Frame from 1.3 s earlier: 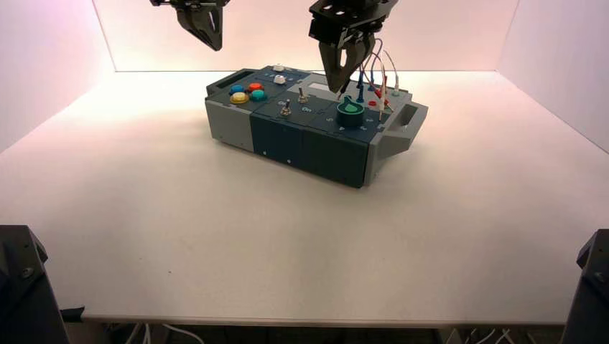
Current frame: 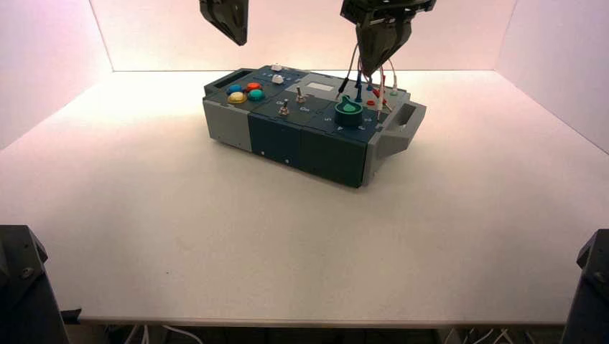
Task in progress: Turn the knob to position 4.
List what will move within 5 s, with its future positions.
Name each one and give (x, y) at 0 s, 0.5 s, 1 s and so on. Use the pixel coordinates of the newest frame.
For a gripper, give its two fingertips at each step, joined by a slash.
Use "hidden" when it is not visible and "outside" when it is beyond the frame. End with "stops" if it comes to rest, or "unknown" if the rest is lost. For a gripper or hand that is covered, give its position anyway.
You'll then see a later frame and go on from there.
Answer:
robot's left gripper: (245, 29)/(245, 29) (240, 17)/(240, 17) outside (223, 13)/(223, 13) (212, 7)/(212, 7) outside (205, 1)/(205, 1) outside stops
robot's right gripper: (369, 62)/(370, 62) (368, 67)/(368, 67) (364, 75)/(364, 75) (360, 81)/(361, 81) (356, 83)/(356, 83) (348, 84)/(349, 84) (341, 84)/(342, 84) (353, 85)/(353, 85) (363, 87)/(364, 87) (366, 95)/(367, 95) (351, 88)/(351, 88)

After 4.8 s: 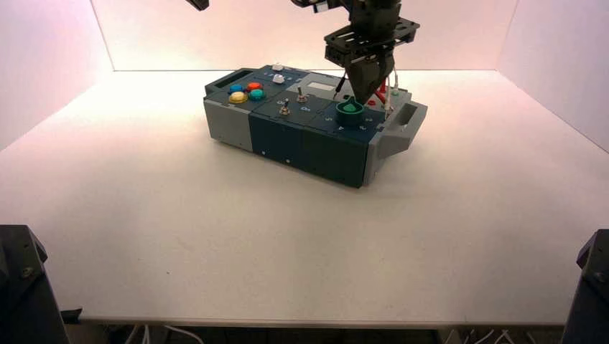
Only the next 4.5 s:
robot's left gripper: outside outside outside outside outside outside outside outside outside (224, 23)/(224, 23)
robot's right gripper: (359, 93)/(360, 93) (346, 89)/(346, 89) (333, 96)/(333, 96) (326, 100)/(326, 100) (325, 104)/(326, 104) (326, 107)/(326, 107) (329, 93)/(329, 93) (348, 72)/(349, 72) (368, 64)/(369, 64) (389, 76)/(389, 76)

